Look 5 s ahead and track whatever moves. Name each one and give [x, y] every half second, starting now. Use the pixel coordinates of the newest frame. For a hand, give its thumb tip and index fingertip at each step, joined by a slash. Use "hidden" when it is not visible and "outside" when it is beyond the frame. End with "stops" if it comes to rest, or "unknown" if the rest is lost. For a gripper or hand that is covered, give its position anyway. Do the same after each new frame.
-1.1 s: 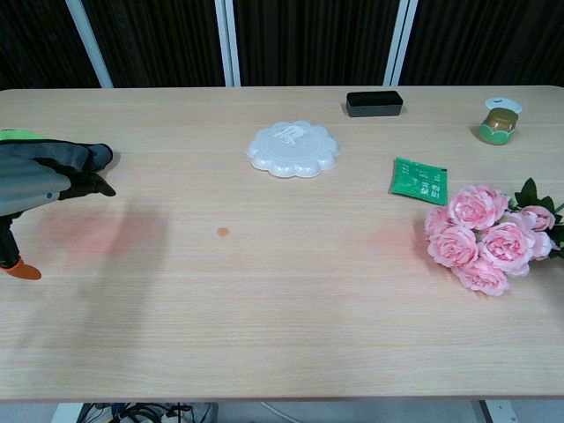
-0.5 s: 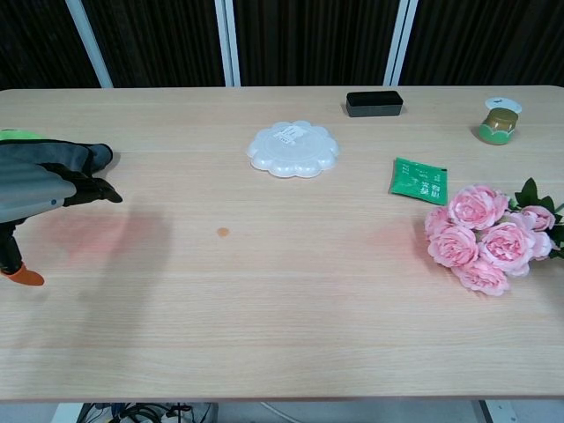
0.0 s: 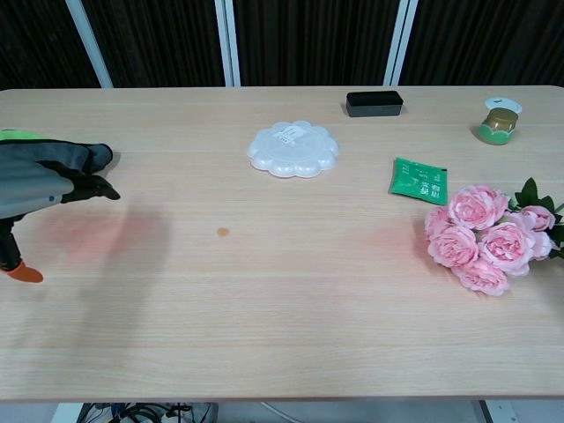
dark grey and green cloth: [49, 167] [49, 167] [49, 167] [49, 167] [50, 167] [53, 165] [85, 161] [155, 167] [205, 199] [206, 220] [177, 190]
five-fingered robot hand: [41, 279]/[118, 197] [27, 235]/[92, 157] [2, 172]/[51, 102] [0, 181]/[32, 118] [13, 186]/[50, 136] [38, 176]/[59, 142] [78, 161]/[88, 134] [147, 168]/[159, 137] [192, 199]/[211, 169] [190, 222]/[213, 193] [165, 192]/[184, 165]

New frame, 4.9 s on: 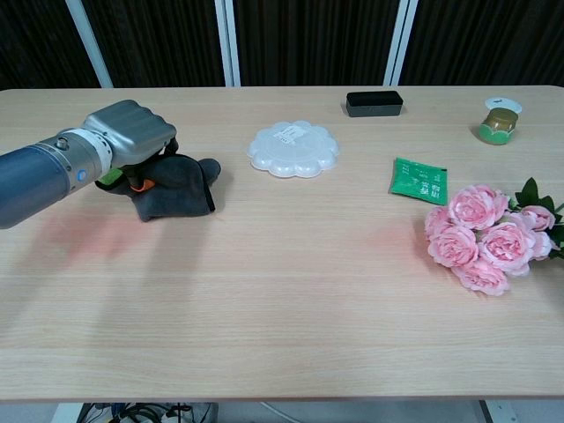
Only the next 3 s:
dark grey and green cloth: [164, 183] [229, 215] [265, 229] [185, 186] [110, 149] [117, 165] [120, 175]
five-fingered robot hand: [152, 184]/[170, 157] [217, 223]/[240, 196] [251, 234]/[276, 207] [174, 185]/[193, 160] [98, 146]/[114, 117] [94, 156]/[125, 103] [94, 160]/[126, 76]

